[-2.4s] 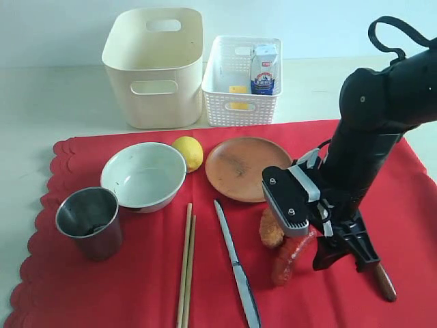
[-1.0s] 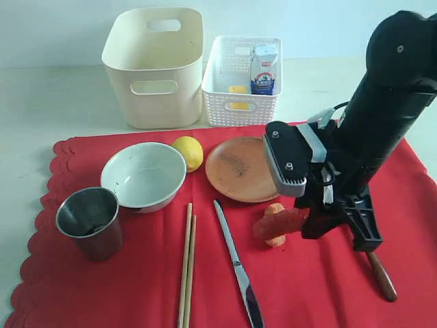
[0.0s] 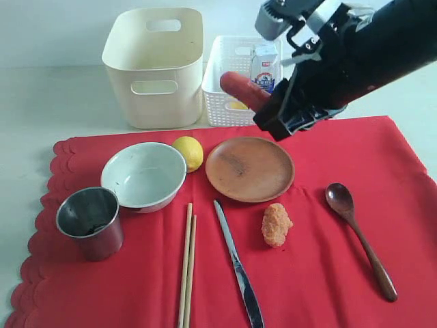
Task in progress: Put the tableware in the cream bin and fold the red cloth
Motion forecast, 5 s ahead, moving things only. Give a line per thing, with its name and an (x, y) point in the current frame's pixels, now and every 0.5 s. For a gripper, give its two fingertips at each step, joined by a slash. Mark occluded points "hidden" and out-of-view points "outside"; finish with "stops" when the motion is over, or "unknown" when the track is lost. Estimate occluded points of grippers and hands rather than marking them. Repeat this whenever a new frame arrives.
red sausage: (250, 94) (247, 55) (251, 48) (253, 49) (249, 52) (244, 71) (242, 76) hidden hidden hidden hidden
black robot gripper: (262, 122)/(270, 104) (253, 86)/(268, 71) (249, 78)/(265, 64) (247, 75)/(263, 64) (243, 77)/(259, 66) (240, 92)/(256, 80) (239, 89)/(260, 82) (236, 71)/(255, 72) (235, 61)/(257, 62) (239, 85)/(266, 80) (276, 111)/(312, 100)

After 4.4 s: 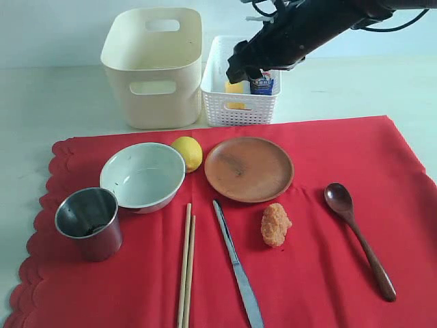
black robot gripper: (232, 79)/(257, 77) (269, 106)/(303, 96) (286, 117)/(322, 106) (299, 124)/(335, 115) (312, 131)/(347, 123) (303, 148)/(337, 140) (289, 168)/(322, 158) (278, 194)/(312, 182) (272, 217)/(309, 200) (265, 231)/(298, 216) (264, 228)/(290, 217)

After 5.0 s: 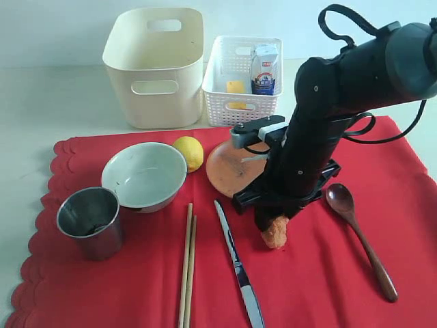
fried chicken nugget: (275, 228) (282, 223) (284, 175) (271, 107) (259, 76) (254, 78) (249, 81) (247, 102) (247, 106) stops
black robot gripper: (264, 228)/(290, 217) (270, 224)/(296, 211) (271, 175)/(298, 165) (259, 105)/(284, 99) (249, 72)/(271, 69) (246, 76)/(264, 72) (243, 78)/(259, 74) (243, 72)/(270, 64) (241, 58)/(276, 49) (214, 79)/(250, 68) (180, 108)/(217, 96)

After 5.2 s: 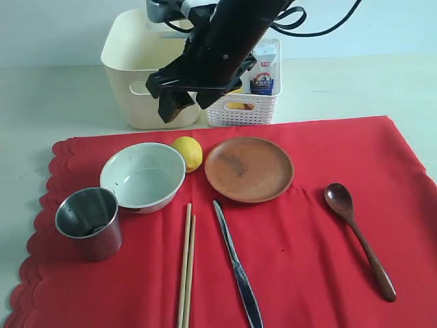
yellow lemon: (186, 154) (186, 154) (184, 155) (184, 156) (185, 156) (186, 140) (194, 97) (224, 62) (235, 72) (245, 82) (239, 93)
black robot gripper: (167, 120)/(203, 107) (166, 134)/(203, 125) (172, 141)/(208, 138) (172, 144)/(205, 141) (171, 147)/(202, 142) (170, 132)/(201, 126) (177, 89)/(209, 82) (209, 53)/(240, 48) (222, 66)/(246, 64) (234, 80)/(251, 80) (233, 73)/(251, 72)

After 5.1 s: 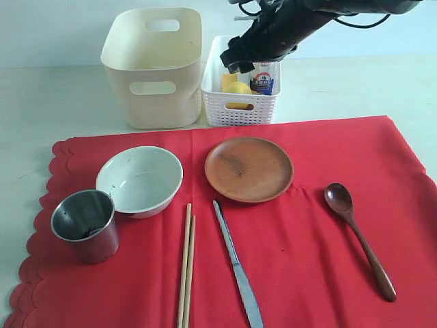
dark wooden spoon: (360, 238) (360, 238) (360, 238) (360, 238) (360, 238) (360, 238) (359, 240) (358, 210) (348, 162) (287, 75) (222, 14)
black robot gripper: (232, 71)/(251, 70) (238, 61)/(272, 52) (272, 40)/(315, 28) (319, 92)/(357, 80) (340, 158)/(373, 146) (355, 224)/(384, 211) (355, 254)/(377, 242) (358, 224)/(374, 216) (351, 179)/(364, 172) (285, 87)/(299, 82) (217, 18)/(230, 16)

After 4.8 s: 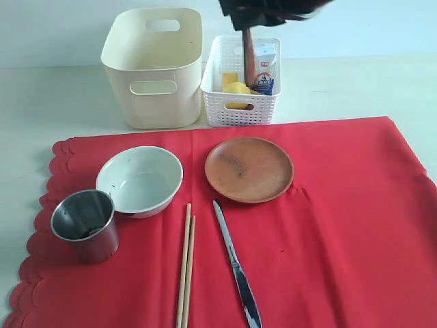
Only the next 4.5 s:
dark wooden spoon: (245, 22) (188, 1) (165, 18) (159, 44) (160, 62) (161, 80) (161, 83) stops
black robot gripper: (239, 28)/(253, 25) (184, 4)/(196, 2) (161, 23)/(174, 22) (159, 30)/(175, 30) (168, 16)/(188, 19) (176, 3)/(200, 9) (252, 30)/(279, 26) (308, 78)/(334, 69) (299, 130)/(321, 129) (285, 152)/(305, 153)

